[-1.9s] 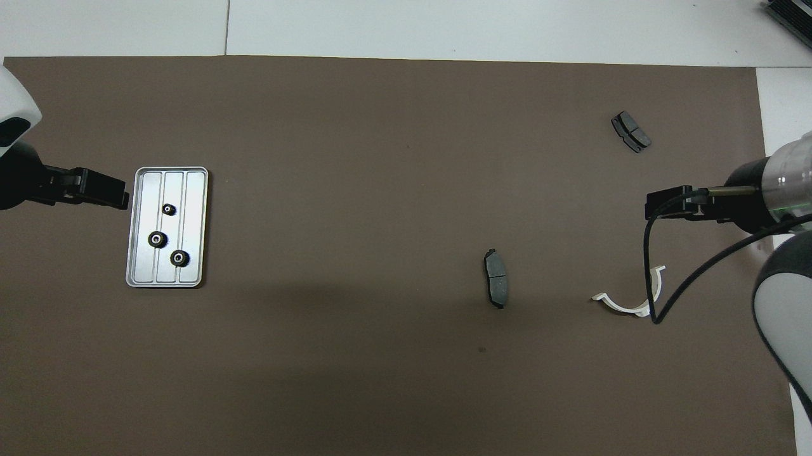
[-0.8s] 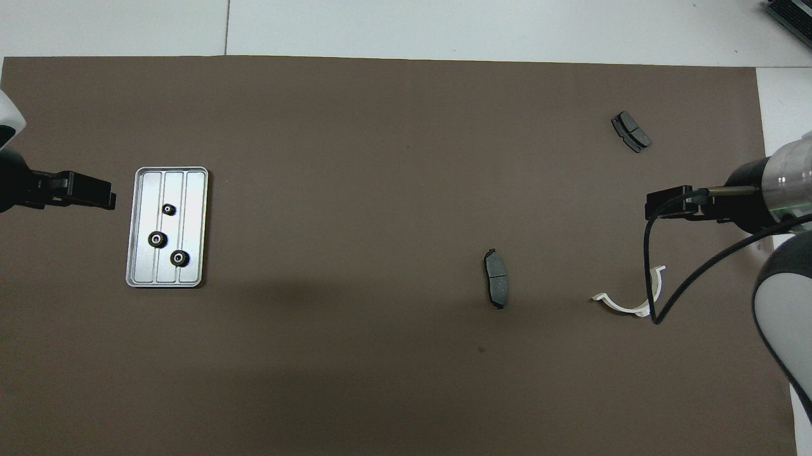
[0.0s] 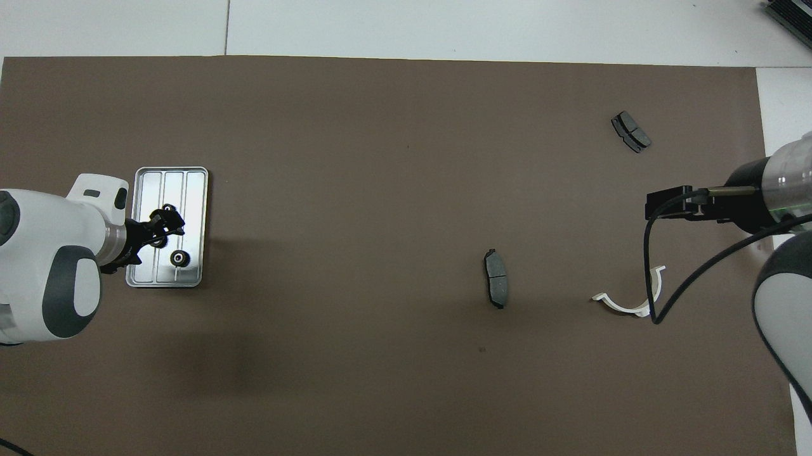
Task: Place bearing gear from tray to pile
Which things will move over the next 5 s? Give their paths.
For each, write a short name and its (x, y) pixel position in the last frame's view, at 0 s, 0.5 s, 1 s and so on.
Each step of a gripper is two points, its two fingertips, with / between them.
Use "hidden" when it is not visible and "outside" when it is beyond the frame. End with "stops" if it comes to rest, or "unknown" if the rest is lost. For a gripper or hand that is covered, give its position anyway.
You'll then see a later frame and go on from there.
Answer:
black bearing gear: (180, 258) (180, 258) (181, 256) (192, 218) (224, 191) (312, 189) (358, 201) (379, 215) (383, 218) (383, 218) hidden
robot's left gripper: (177, 229)/(138, 256) (185, 244)/(159, 264) (188, 250)/(168, 265) (168, 238)/(151, 246) (255, 199)/(239, 207) (370, 202)/(357, 212) (385, 196)/(355, 222) (259, 181)/(218, 211) (163, 209)/(115, 220) (171, 233)/(135, 239) (171, 238)/(142, 243)
robot's right gripper: (719, 214)/(652, 211) (720, 214)/(653, 211) (720, 214)/(653, 211) (720, 214)/(653, 211) (720, 214)/(653, 211) (720, 214)/(652, 211) (719, 214)/(652, 211) (717, 212)/(650, 209) (572, 200)/(515, 196) (465, 211)/(418, 209) (410, 223)/(369, 223)

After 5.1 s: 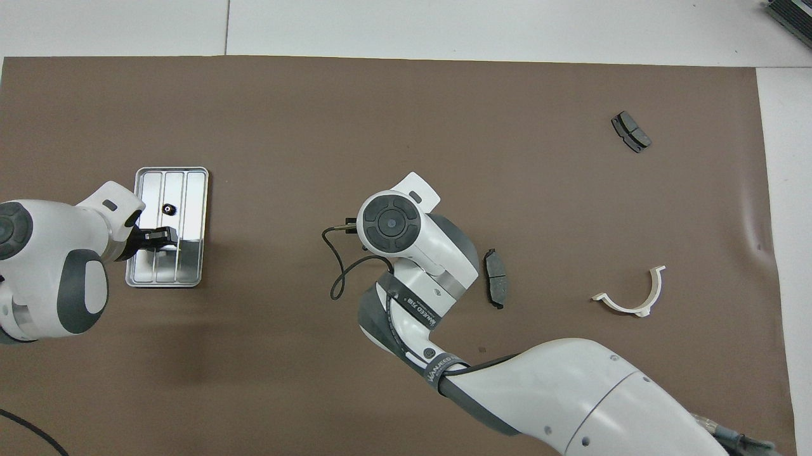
black bearing gear: (157, 239) (159, 238) (161, 235) (176, 203) (261, 187) (354, 190) (394, 207) (397, 209) (397, 209) hidden hidden
robot's left gripper: (170, 237)/(142, 241) (170, 235)/(144, 239) (165, 232)/(148, 235) (154, 211)/(135, 216) (273, 192)/(258, 202) (385, 194)/(374, 205) (397, 187)/(374, 212) (284, 169)/(247, 202) (187, 178)/(141, 192) (184, 182)/(143, 190) (185, 198)/(155, 203)
robot's right gripper: (406, 224)/(366, 225) (400, 216)/(370, 217) (398, 220)/(376, 221) (396, 219)/(380, 219) (493, 169)/(477, 170) (590, 165)/(573, 165) (639, 178)/(603, 175) (540, 160)/(495, 162) (423, 195)/(379, 201) (408, 211)/(367, 217) (426, 198)/(394, 202)

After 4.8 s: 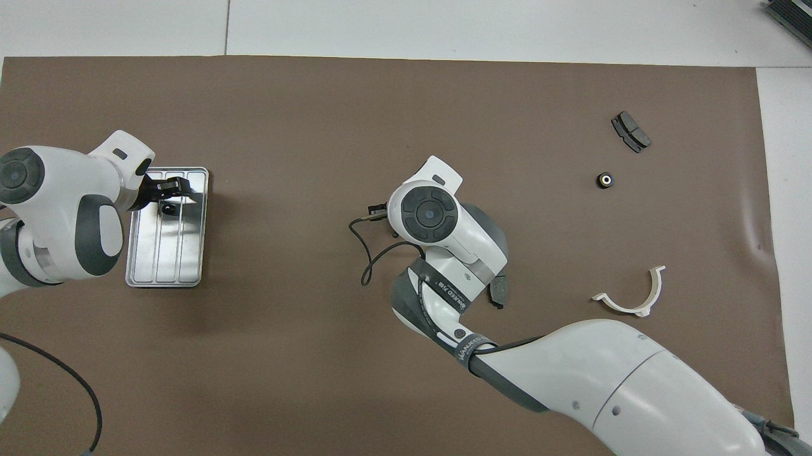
small black bearing gear: (169, 209) (169, 209) (168, 207) (165, 200) (176, 184) (282, 178) (393, 193) (393, 204) (384, 217) hidden hidden
robot's left gripper: (185, 192)/(155, 197) (183, 201)/(154, 207) (178, 204)/(153, 208) (170, 204)/(159, 206) (170, 186)/(159, 190) (323, 186)/(313, 193) (391, 200)/(381, 208) (382, 187)/(348, 213) (283, 186)/(234, 200) (196, 208)/(141, 206) (144, 204)/(81, 202)
robot's right gripper: (427, 201)/(391, 206) (416, 202)/(388, 206) (410, 204)/(394, 207) (432, 184)/(416, 186) (493, 155)/(477, 158) (569, 161)/(553, 164) (638, 156)/(621, 159) (666, 172)/(638, 175) (628, 153)/(582, 161) (475, 183)/(431, 190) (423, 206)/(386, 212)

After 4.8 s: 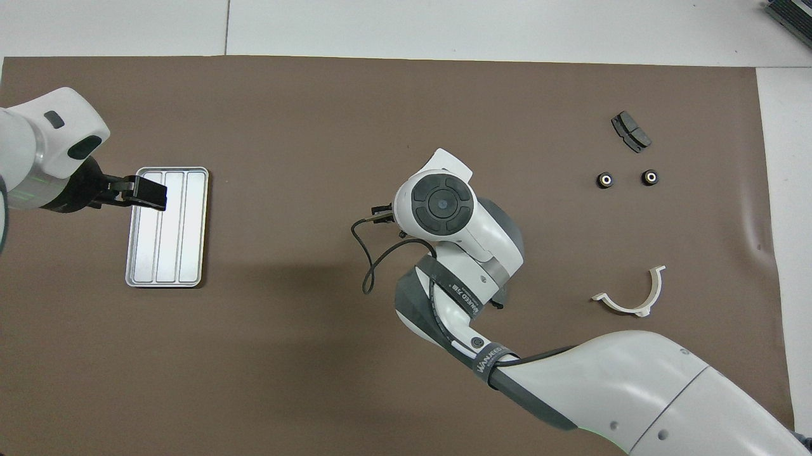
robot's left gripper: (160, 202)/(100, 200) (119, 203)/(49, 200) stops
robot's right gripper: (429, 205)/(390, 212) (405, 209)/(371, 216) (399, 213)/(374, 218) (394, 214)/(378, 217) (392, 214)/(381, 217) (423, 192)/(413, 194) (542, 151)/(531, 154) (593, 145)/(582, 147) (616, 134)/(578, 141) (640, 136)/(584, 141) (686, 191)/(617, 190)

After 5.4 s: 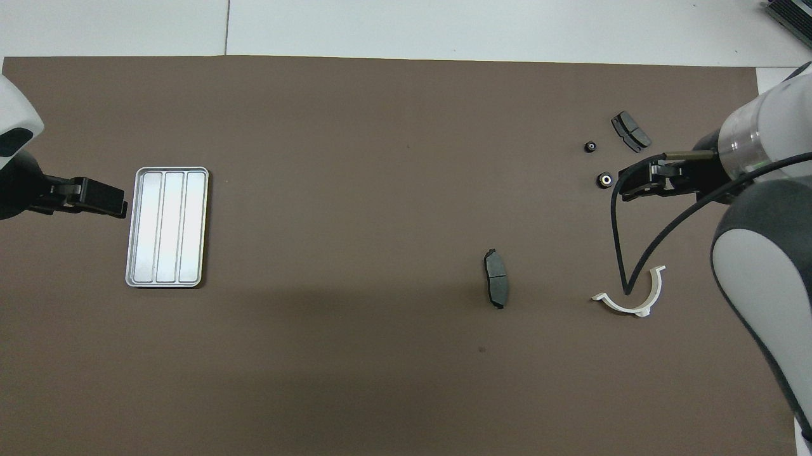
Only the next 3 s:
robot's right gripper: (698, 195)/(629, 192) (700, 195)/(631, 193) (717, 192)/(648, 193) (742, 198)/(676, 199) (737, 211)/(673, 210) (717, 211)/(651, 216) (718, 211)/(652, 216)

